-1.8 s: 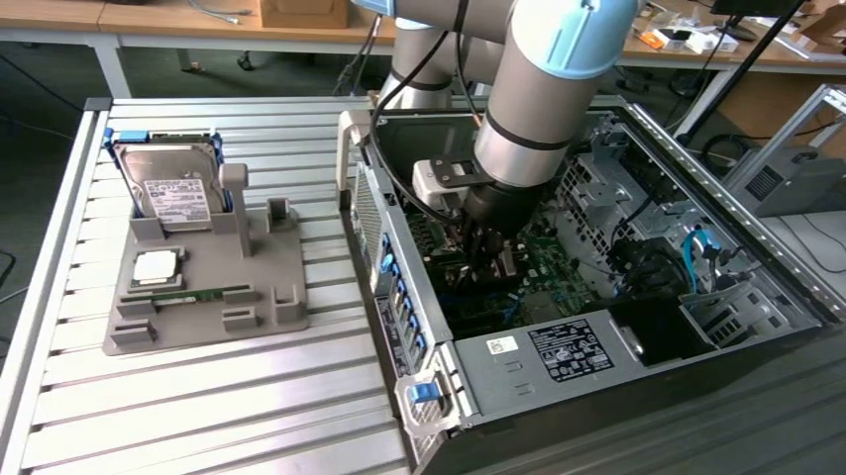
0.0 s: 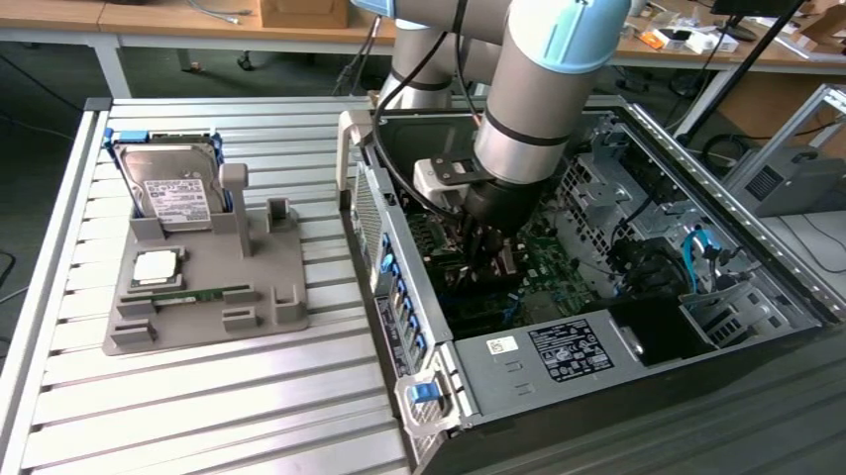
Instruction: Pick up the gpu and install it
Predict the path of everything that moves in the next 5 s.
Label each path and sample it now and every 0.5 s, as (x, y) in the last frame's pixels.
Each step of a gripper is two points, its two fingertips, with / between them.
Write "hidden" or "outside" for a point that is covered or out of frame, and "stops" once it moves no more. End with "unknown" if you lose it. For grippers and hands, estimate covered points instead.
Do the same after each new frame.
gripper: (463, 275)/(468, 287) (463, 275)/(468, 287) (462, 271)/(470, 291) (464, 265)/(473, 286) (466, 257)/(475, 277) (467, 256)/(473, 268) (470, 260)/(470, 262) (482, 259)/(483, 260) (502, 257)/(502, 258) (512, 256)/(512, 256) (513, 256)/(513, 256)

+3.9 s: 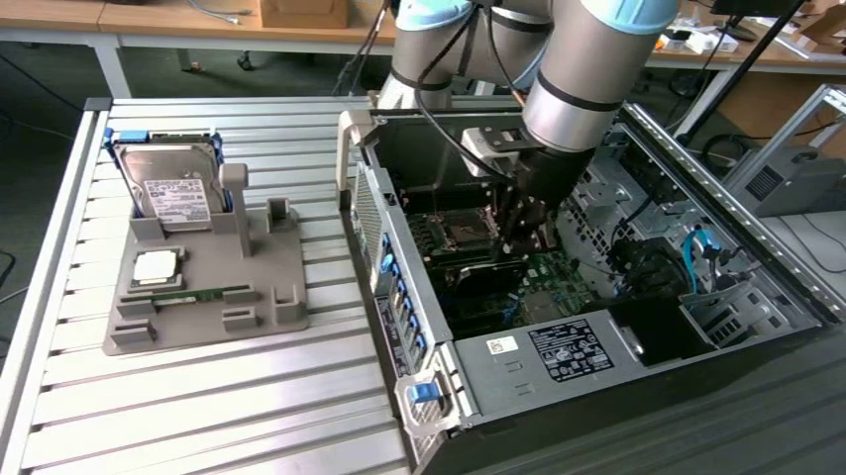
gripper: (499, 258)/(499, 258) (511, 256)/(511, 256) (513, 256)/(513, 256) (512, 256)/(513, 256) (489, 259)/(489, 259) (467, 262)/(467, 262) (454, 264)/(454, 264) (450, 265)/(450, 266) stops

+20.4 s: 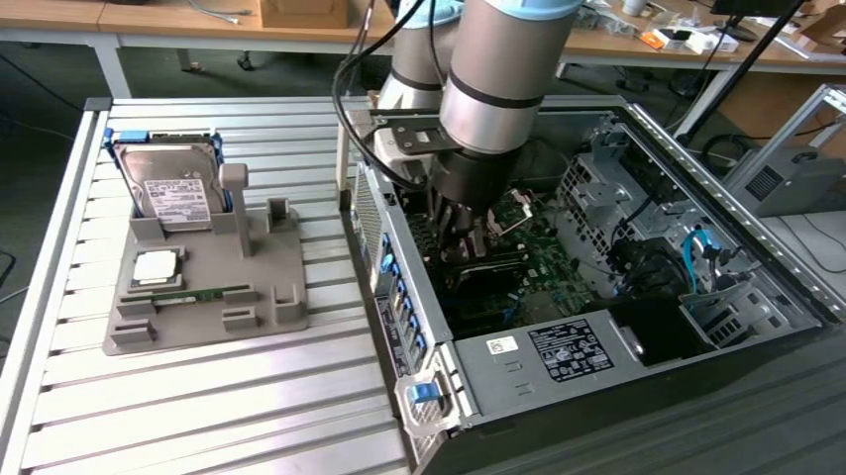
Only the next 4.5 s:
gripper: (440, 264)/(440, 265) (436, 268)/(437, 268) (437, 275)/(437, 275) (437, 283)/(437, 283) (436, 287)/(436, 288) (436, 289)/(436, 289) (435, 285)/(435, 286) stops

